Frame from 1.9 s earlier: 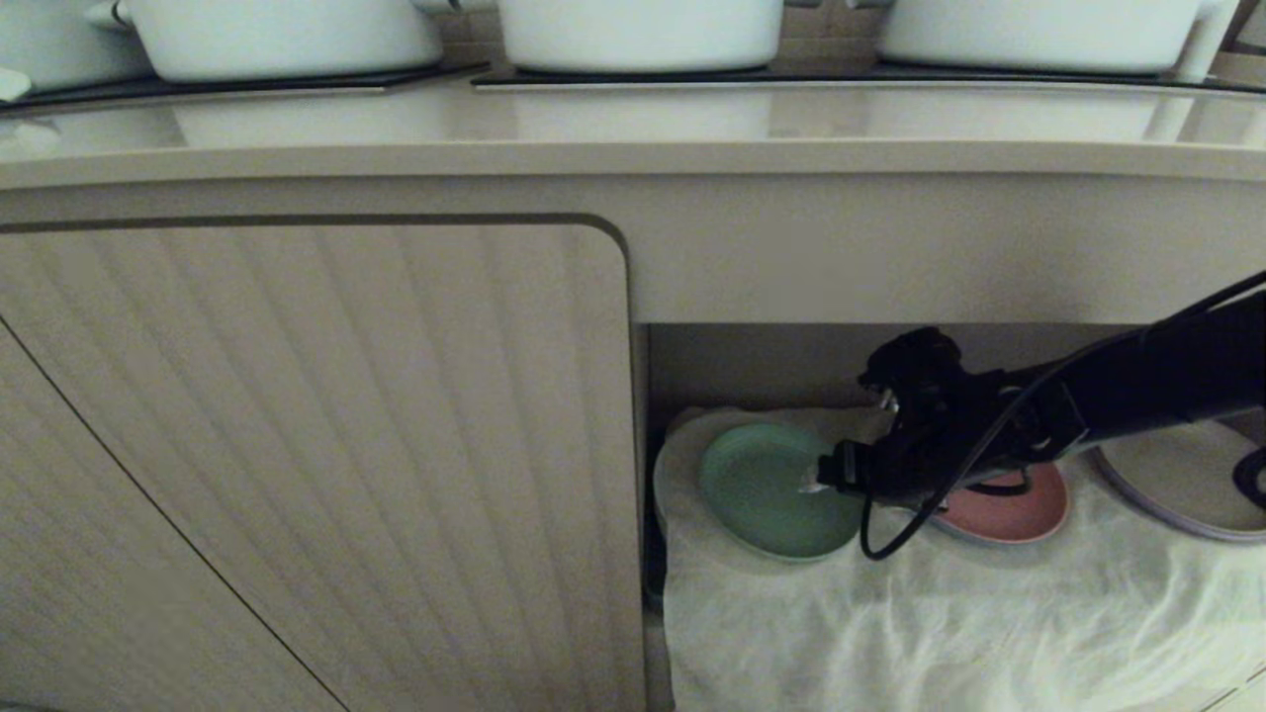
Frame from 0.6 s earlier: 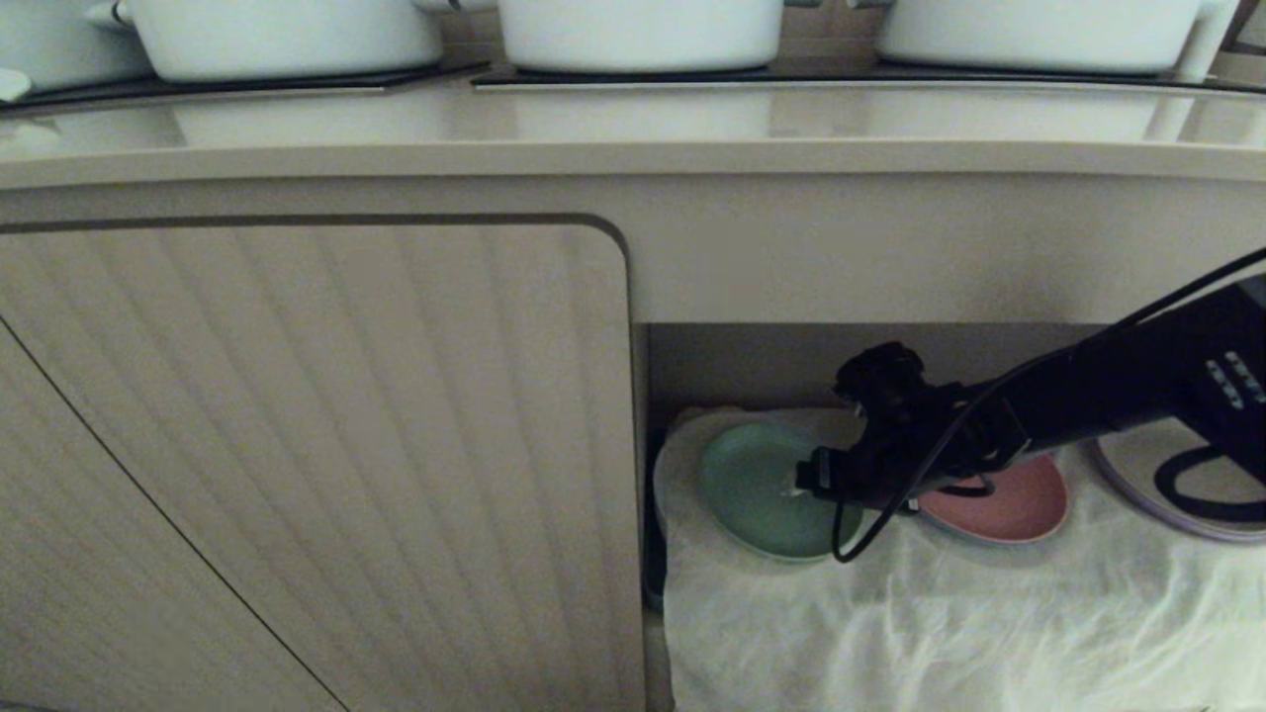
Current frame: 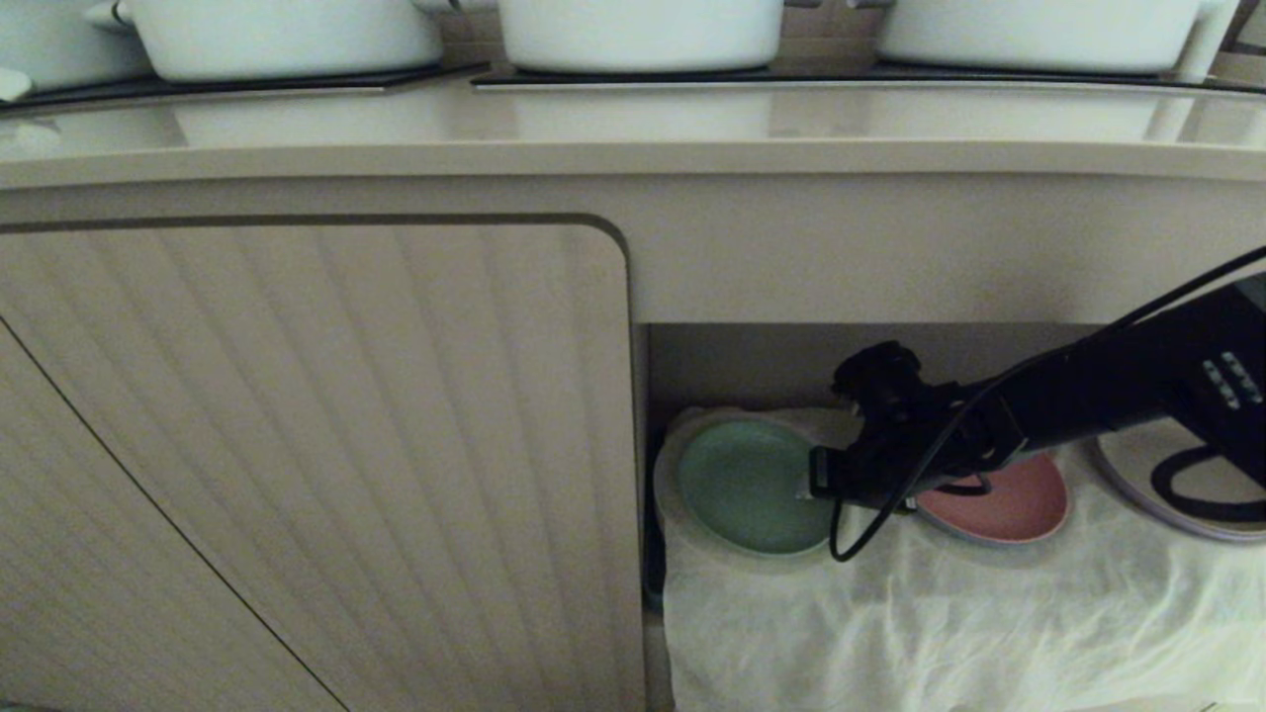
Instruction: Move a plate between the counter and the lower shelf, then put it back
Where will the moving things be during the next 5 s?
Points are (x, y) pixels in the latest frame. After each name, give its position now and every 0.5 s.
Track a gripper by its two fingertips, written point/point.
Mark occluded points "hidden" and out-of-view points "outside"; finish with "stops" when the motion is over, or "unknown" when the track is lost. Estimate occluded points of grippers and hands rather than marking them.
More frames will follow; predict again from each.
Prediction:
mint green plate: (760, 487) (748, 495) (744, 502) (749, 503) (758, 512) (773, 533) (791, 555) (809, 572) (828, 589) (853, 611) (893, 654)
robot's right gripper: (802, 497)/(846, 504) (823, 500)/(825, 501) (824, 503)/(827, 504) (832, 508)/(834, 509) (840, 508)/(843, 509) (864, 536)/(867, 537) (884, 551)/(887, 552) (904, 561)/(907, 562) (931, 584)/(934, 585) (961, 602)/(964, 603) (1012, 645)/(1015, 646)

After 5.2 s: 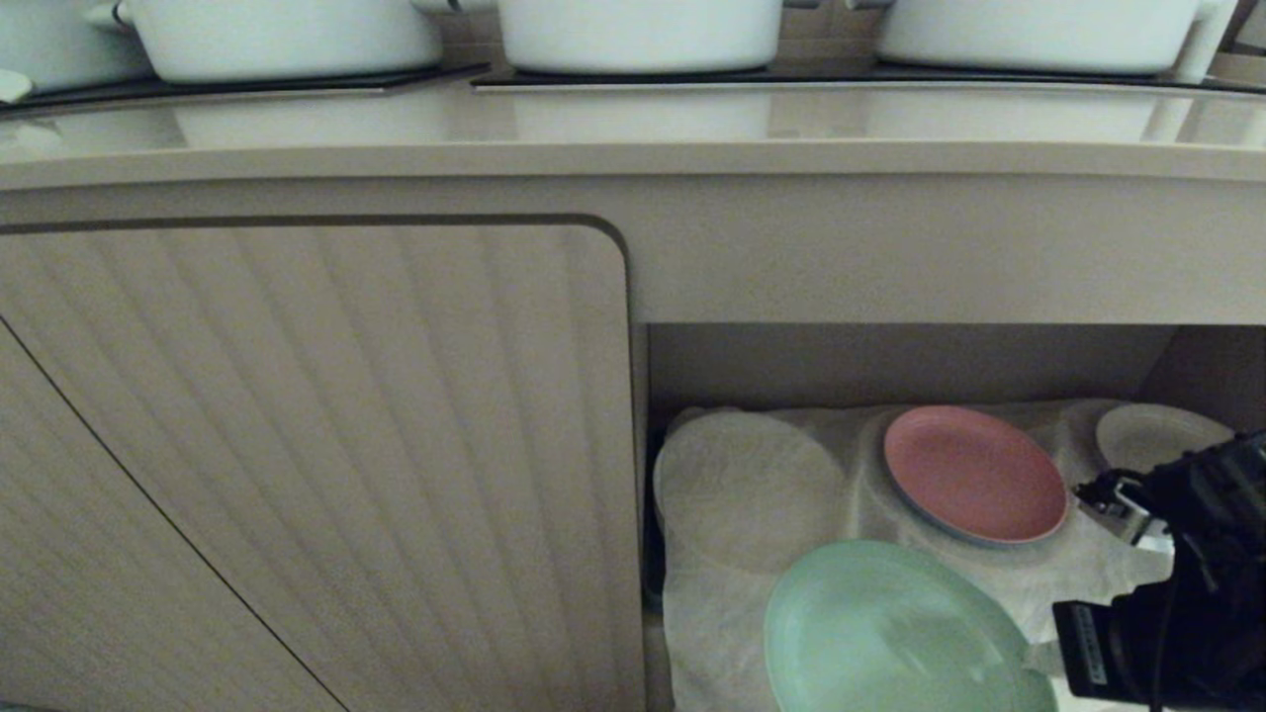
mint green plate: (912, 674) (949, 702) (977, 710) (995, 710) (1014, 710) stops
robot's right gripper: (1033, 665)/(1037, 665) (1084, 699)/(1089, 700) outside outside outside outside outside outside stops

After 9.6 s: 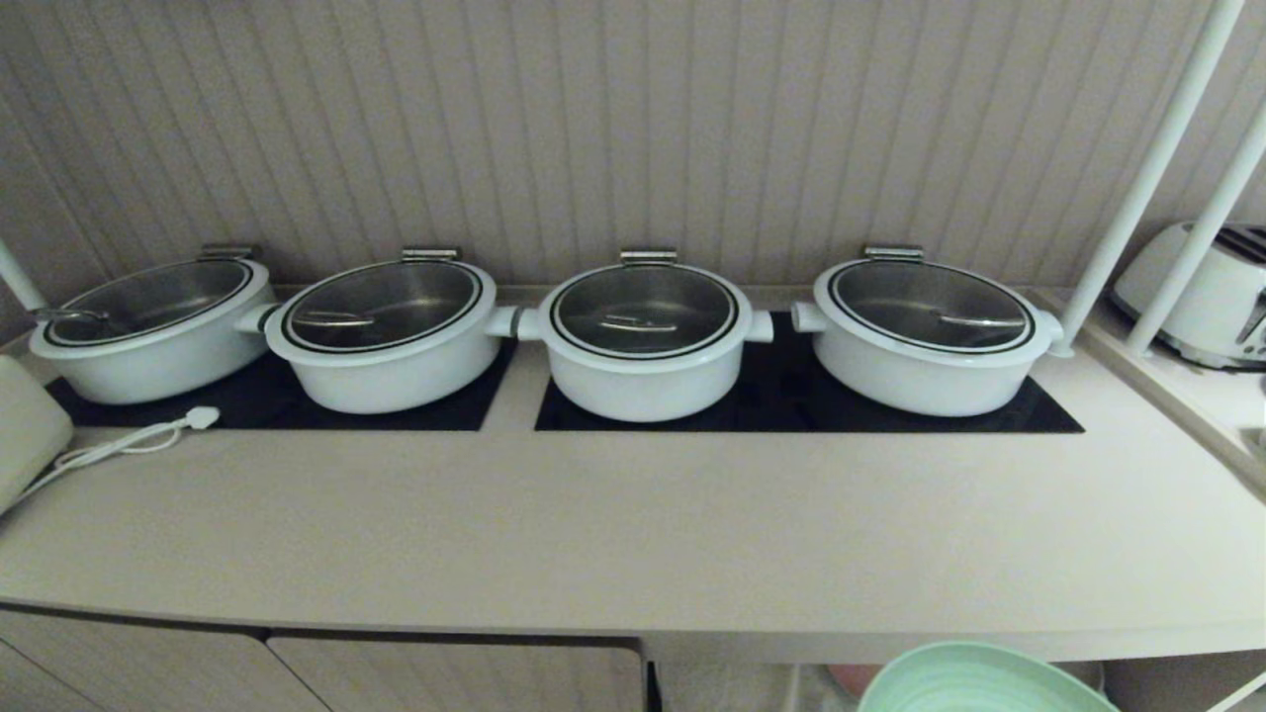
mint green plate: (1031, 710) (1032, 710) (1033, 710) (1033, 710) (1033, 710) (1033, 710) (1033, 710) (1033, 710) (1030, 710) (1011, 710) (961, 710)

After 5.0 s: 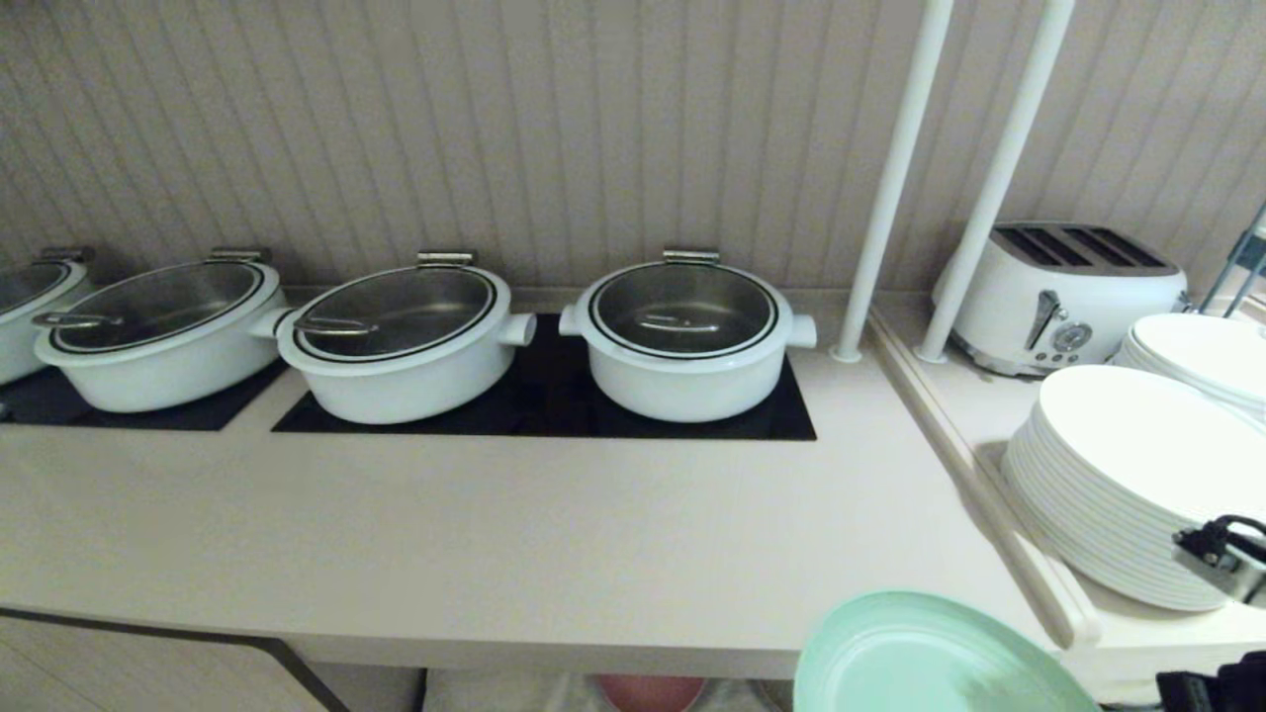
mint green plate: (961, 710) (908, 654) (839, 548) (817, 508) (808, 503) (801, 506) (794, 510) stops
robot's right gripper: outside (1038, 655)/(1042, 656) (946, 545)/(949, 546) (908, 508)/(911, 509) (888, 507)/(891, 508) (881, 511)/(884, 512) (866, 506)/(889, 514) (851, 502)/(909, 522) (865, 481)/(940, 506) (934, 482)/(1030, 506) (1081, 492)/(1126, 496)

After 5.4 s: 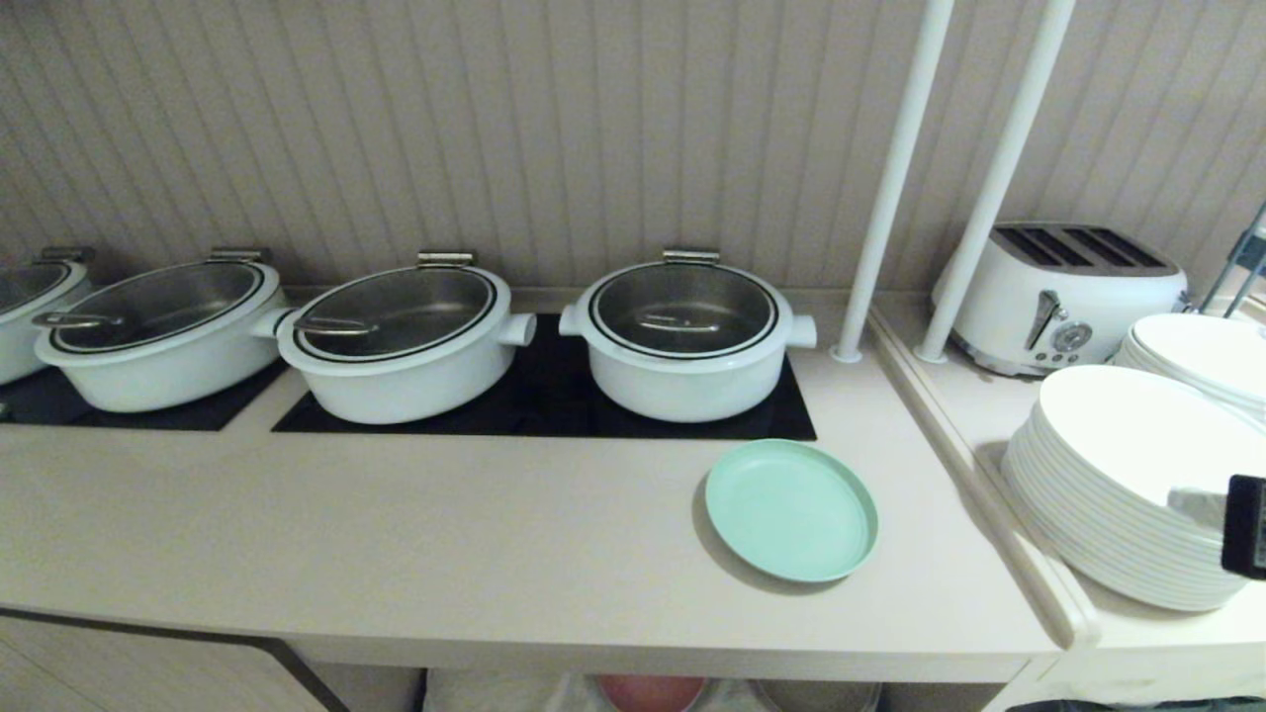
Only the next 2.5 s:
robot's right gripper: (1173, 507)/(1178, 508) (1225, 672)/(1230, 672) outside outside stops

